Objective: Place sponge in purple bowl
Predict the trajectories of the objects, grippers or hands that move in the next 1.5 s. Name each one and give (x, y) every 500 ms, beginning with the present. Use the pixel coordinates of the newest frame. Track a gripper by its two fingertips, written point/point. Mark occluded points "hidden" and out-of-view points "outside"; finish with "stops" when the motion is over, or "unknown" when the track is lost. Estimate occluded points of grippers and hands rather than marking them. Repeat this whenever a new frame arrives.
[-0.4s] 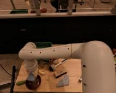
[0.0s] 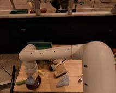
blue-grey sponge: (30, 81) (30, 83) (30, 83) (32, 84)
robot's right gripper: (33, 82)/(31, 82) (32, 84)/(30, 84) (36, 86)/(27, 84) (39, 86)/(24, 83)

